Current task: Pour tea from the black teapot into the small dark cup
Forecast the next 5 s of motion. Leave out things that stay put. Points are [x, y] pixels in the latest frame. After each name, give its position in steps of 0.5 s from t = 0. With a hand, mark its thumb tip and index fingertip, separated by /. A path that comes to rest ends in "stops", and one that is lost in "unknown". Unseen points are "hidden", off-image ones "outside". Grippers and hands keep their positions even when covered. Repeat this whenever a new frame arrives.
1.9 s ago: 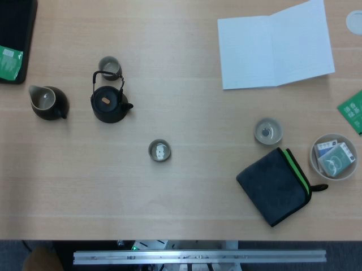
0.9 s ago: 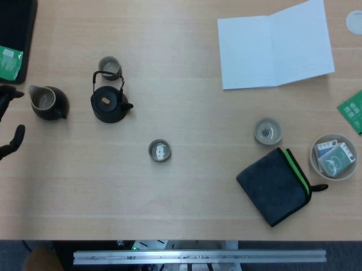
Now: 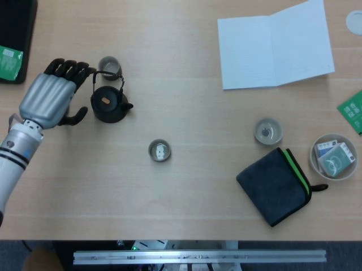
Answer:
black teapot: [110, 102] [110, 102] [110, 102] [110, 102] [110, 103] [107, 110] [105, 112] [105, 113] stops
five-fingered robot hand: [85, 108]/[96, 70] [105, 99]/[105, 65] [121, 89]/[115, 63] [130, 86]/[121, 66] [131, 90]/[120, 73] [132, 94]/[119, 83] [123, 100]/[111, 88] [105, 117]/[93, 97] [97, 126]/[87, 104] [106, 141]/[90, 117] [110, 142]/[96, 120]

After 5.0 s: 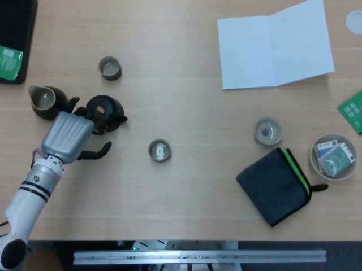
black teapot: [104, 115] [104, 115] [104, 115] [104, 116] [104, 117] [105, 117] [101, 111] [95, 113] [93, 114] [89, 109] [95, 121]
five-fingered robot hand: [110, 142]/[96, 120] [110, 145]/[96, 122] [111, 148]/[97, 125] [112, 151]/[98, 128] [117, 146]/[101, 126] [122, 132]/[104, 119] [112, 114]/[97, 108] [106, 99]/[90, 103] [101, 95]/[87, 101] [98, 102]/[87, 102] [109, 113]/[98, 113]

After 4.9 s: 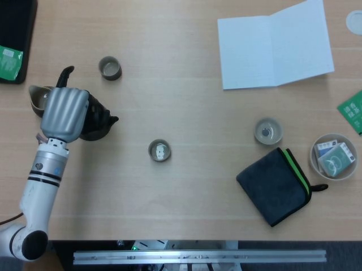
black teapot: [93, 120] [105, 129] [119, 136] [134, 140] [137, 140] [135, 139] [135, 138] [134, 137] [134, 136] stops
five-fingered robot hand: [107, 111]/[97, 111] [117, 121]/[106, 122] [129, 132]/[119, 131] [143, 140]/[135, 137] [150, 142]/[142, 139] [151, 144]/[143, 141] [151, 146]/[143, 143] [151, 148]/[144, 145] [151, 151]/[145, 147] stops

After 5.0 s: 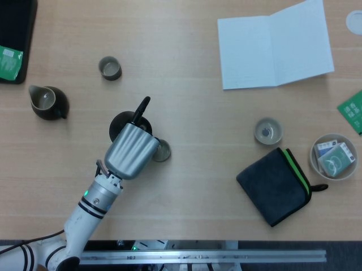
black teapot: [132, 134] [131, 135] [130, 137] [129, 134] [128, 125] [123, 118] [121, 117] [120, 116] [126, 117] stops
five-fingered robot hand: [151, 154]/[144, 150] [150, 152]/[143, 148] [147, 147]/[140, 144] [143, 135]/[135, 133] [139, 120]/[130, 119] [133, 110]/[124, 109] [130, 109]/[122, 107] [129, 108]/[121, 105] [133, 106]/[131, 98] [130, 111]/[138, 86] [92, 119]/[96, 88]

